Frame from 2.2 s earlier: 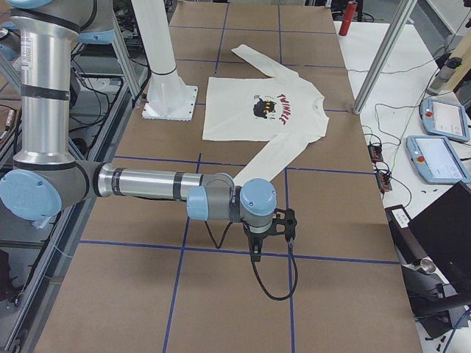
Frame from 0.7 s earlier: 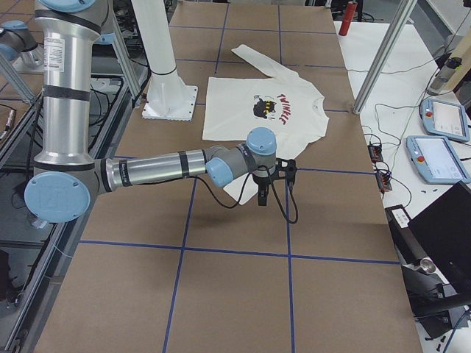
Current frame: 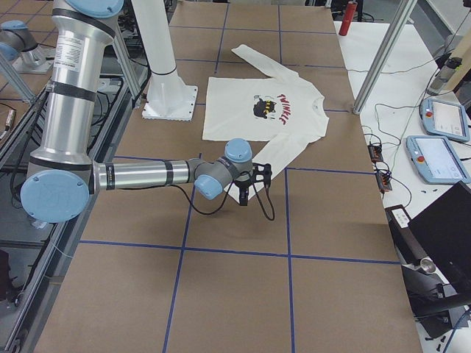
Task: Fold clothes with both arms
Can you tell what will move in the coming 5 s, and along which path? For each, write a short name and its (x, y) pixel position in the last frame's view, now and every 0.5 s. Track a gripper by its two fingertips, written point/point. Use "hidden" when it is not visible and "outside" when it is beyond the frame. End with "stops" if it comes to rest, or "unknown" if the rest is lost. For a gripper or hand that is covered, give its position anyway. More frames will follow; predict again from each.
white long-sleeved shirt: (267, 115) (267, 115) (267, 115) (267, 115) (267, 115) (267, 115) (267, 115) (268, 111) (268, 107) stops
robot's right gripper: (248, 182)/(246, 202) (235, 183)/(235, 201) (233, 186)/(233, 203) (233, 187)/(233, 204) (233, 193)/(233, 202) (233, 194)/(233, 197) (238, 184)/(238, 184) (261, 148)/(261, 148) (295, 95)/(295, 95) (299, 58)/(299, 59) (286, 63)/(286, 64)

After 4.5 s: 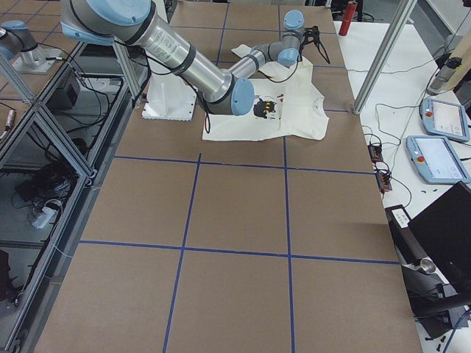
robot's left gripper: outside outside outside (271, 1)/(271, 6) (254, 18)/(258, 22) (239, 37)/(244, 42) (236, 40)/(241, 47) (236, 43)/(241, 50) stops
robot's right gripper: (299, 58)/(299, 59) (286, 63)/(286, 64) (282, 54)/(284, 64) (283, 58)/(284, 71) (288, 83)/(290, 95) (285, 109)/(290, 121) (283, 114)/(288, 128) stops

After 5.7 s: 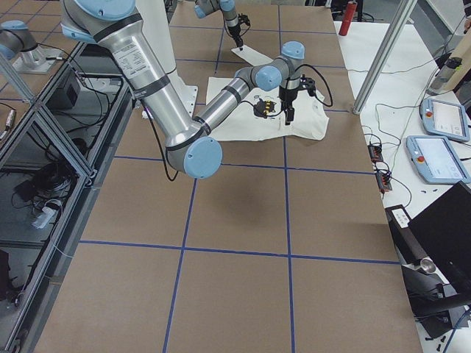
robot's left gripper: (238, 47)/(241, 51) (239, 49)/(240, 50) (241, 49)/(241, 49) (260, 47)/(260, 47) (280, 49)/(280, 49) (300, 64)/(300, 64) (297, 90)/(297, 91) (293, 114)/(297, 116) (287, 108)/(293, 112) (271, 80)/(273, 86) (257, 54)/(256, 61)
robot's right gripper: (283, 111)/(287, 125) (283, 110)/(287, 124) (280, 114)/(284, 128) (266, 134)/(269, 149) (255, 150)/(257, 166) (253, 154)/(255, 170) (254, 153)/(255, 169) (254, 152)/(255, 168) (255, 145)/(256, 161) (244, 132)/(242, 147) (223, 126)/(220, 140)

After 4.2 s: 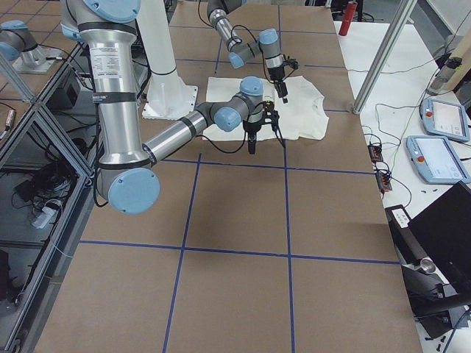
robot's left gripper: (281, 99)/(285, 104) (263, 65)/(264, 72) (256, 50)/(255, 57) (256, 48)/(255, 56) (256, 48)/(255, 56) (256, 49)/(254, 56) (251, 52)/(252, 59) (227, 63)/(229, 70) (211, 70)/(213, 78) (208, 74)/(210, 82) (209, 75)/(211, 82)
robot's right gripper: (253, 138)/(252, 154) (235, 128)/(232, 143) (217, 126)/(213, 140) (210, 132)/(206, 146) (208, 133)/(204, 145) (207, 139)/(206, 141) (207, 135)/(207, 136) (208, 131)/(208, 132) stops

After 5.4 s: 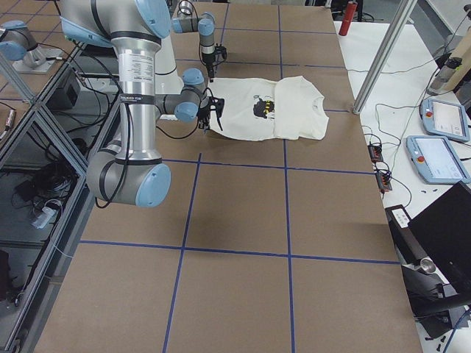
robot's left gripper: (210, 77)/(211, 83) (210, 79)/(211, 81) (210, 79)/(210, 79) (209, 73)/(209, 73) (201, 61)/(201, 61) (199, 59)/(199, 59) (217, 54)/(217, 54) (240, 50)/(240, 50) (256, 48)/(256, 48) (268, 55)/(268, 55) (279, 62)/(279, 62)
robot's right gripper: (208, 129)/(208, 129) (209, 129)/(209, 129) (210, 128)/(210, 129) (209, 124)/(209, 124) (193, 113)/(193, 114) (191, 110)/(191, 111) (219, 108)/(219, 109) (249, 108)/(249, 108) (271, 108)/(271, 109) (286, 113)/(286, 114) (295, 118)/(295, 118)

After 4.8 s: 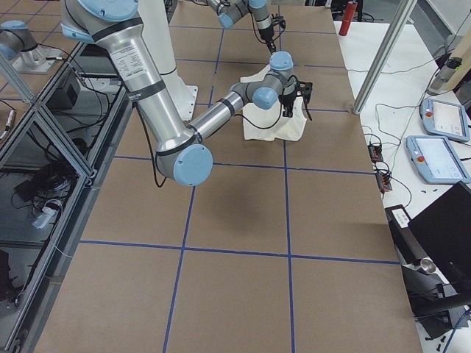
white long-sleeved shirt: (273, 105) (274, 107) (274, 107) (274, 108) (274, 108) (274, 108) (274, 108) (272, 109) (260, 115) (249, 121) (240, 125)
robot's left gripper: (274, 58)/(275, 58) (282, 66)/(282, 66) (285, 70)/(285, 70) (285, 70)/(285, 71) (284, 68)/(287, 72) (283, 62)/(287, 69) (280, 60)/(285, 66) stops
robot's right gripper: (291, 117)/(291, 117) (296, 118)/(296, 118) (300, 121)/(300, 121) (301, 122)/(301, 122) (299, 118)/(298, 126) (274, 122)/(271, 138) (253, 126)/(252, 141) (252, 130)/(251, 141) (249, 140)/(249, 141) (229, 138)/(229, 138) (189, 137)/(189, 138)

